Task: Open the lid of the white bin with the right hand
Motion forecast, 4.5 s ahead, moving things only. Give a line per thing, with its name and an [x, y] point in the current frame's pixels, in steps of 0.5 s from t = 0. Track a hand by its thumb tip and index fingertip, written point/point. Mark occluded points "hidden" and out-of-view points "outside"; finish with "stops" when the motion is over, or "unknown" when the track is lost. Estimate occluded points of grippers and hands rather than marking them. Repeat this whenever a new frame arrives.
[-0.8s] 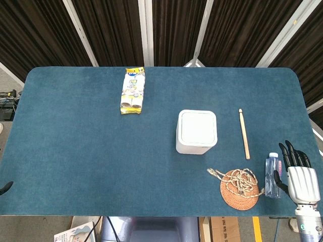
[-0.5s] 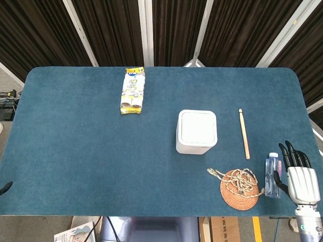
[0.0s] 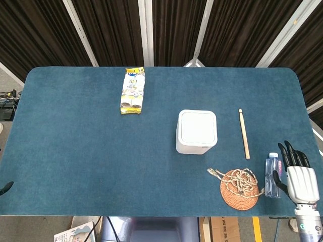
right robot hand: [275, 171]/[279, 144] [272, 169]/[277, 142] [263, 159]/[255, 136] [234, 160]/[220, 139] [222, 158]/[209, 138] [213, 157]/[199, 137] [213, 157]/[200, 138] [231, 156]/[226, 130] [257, 166]/[262, 134] [267, 174]/[272, 144]

